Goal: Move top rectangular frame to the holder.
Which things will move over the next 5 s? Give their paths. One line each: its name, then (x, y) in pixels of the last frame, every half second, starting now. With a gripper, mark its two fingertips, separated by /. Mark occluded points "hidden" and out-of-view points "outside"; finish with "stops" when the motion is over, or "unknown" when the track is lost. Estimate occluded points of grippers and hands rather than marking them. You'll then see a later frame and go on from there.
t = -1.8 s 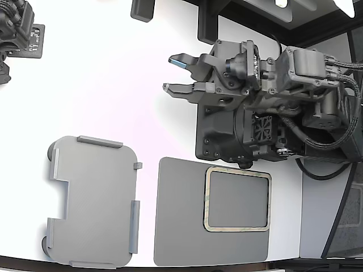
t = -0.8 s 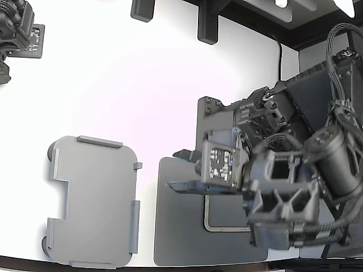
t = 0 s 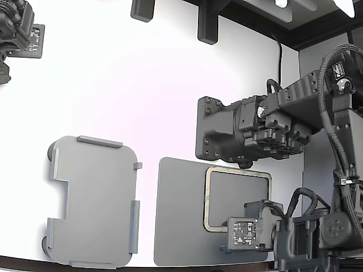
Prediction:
beige rectangular frame: (238, 200) (238, 200) (238, 200) (238, 201) (238, 203) (235, 199) (215, 197) (203, 199) stops
right gripper: (228, 222)/(221, 248) (231, 220)/(225, 243) (228, 219)/(223, 240) (226, 220)/(222, 238) (225, 229)/(224, 234) (222, 228)/(221, 233) (200, 227)/(199, 231) (187, 228)/(185, 232) (184, 226)/(182, 233) (181, 219)/(179, 237) (191, 220)/(189, 244)

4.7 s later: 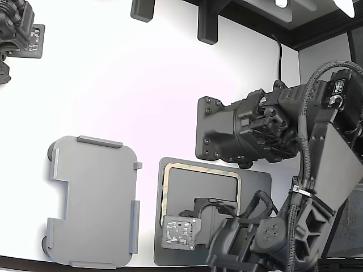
right gripper: (180, 216)/(178, 239) (198, 222)/(196, 247) (215, 241)/(224, 262) (233, 255)/(241, 271) (244, 248)/(246, 266) (247, 238)/(247, 260) (238, 232)/(238, 254) (225, 227)/(226, 248) (218, 222)/(219, 243) (215, 220)/(215, 242) (214, 220)/(214, 242)

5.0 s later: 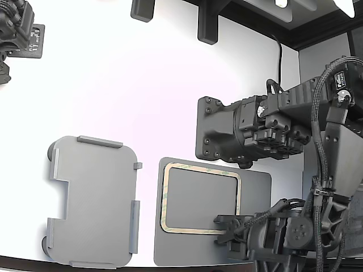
beige rectangular frame: (201, 199) (201, 194) (203, 207) (202, 225) (197, 243) (196, 240) (194, 236) (191, 235) (187, 230) (179, 227) (166, 233)
right gripper: (214, 220)/(214, 242) (216, 222)/(216, 228) (218, 238)/(218, 245) (221, 258)/(220, 262) (216, 271)/(216, 271) (209, 271)/(209, 271) (208, 271)/(209, 271) (207, 271)/(208, 271) (201, 268)/(203, 271) (188, 258)/(190, 266) (173, 245)/(175, 254)

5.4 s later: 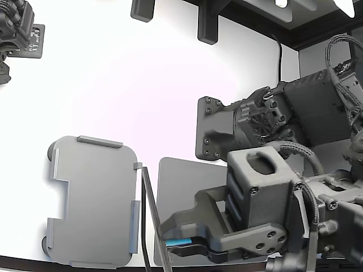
beige rectangular frame: (155, 238) (134, 222) (113, 206) (104, 200) (107, 205) (102, 204) (99, 203) stops
right gripper: (160, 235)/(162, 245) (151, 212)/(152, 220) (142, 188)/(142, 194) (139, 179)/(138, 184) (139, 186)/(138, 190) (133, 184)/(132, 188) (130, 183)/(129, 187) (129, 183)/(129, 187) (129, 183)/(129, 187) (129, 183)/(129, 187) (130, 176)/(130, 181)

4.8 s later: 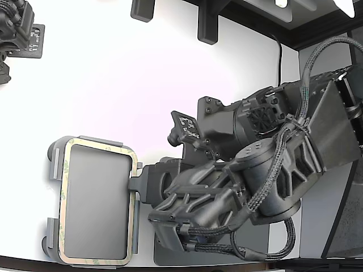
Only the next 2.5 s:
right gripper: (129, 182)/(129, 187) (131, 166)/(132, 171) (133, 149)/(136, 155) (150, 116)/(150, 130) (176, 73)/(171, 98) (173, 70)/(168, 96)

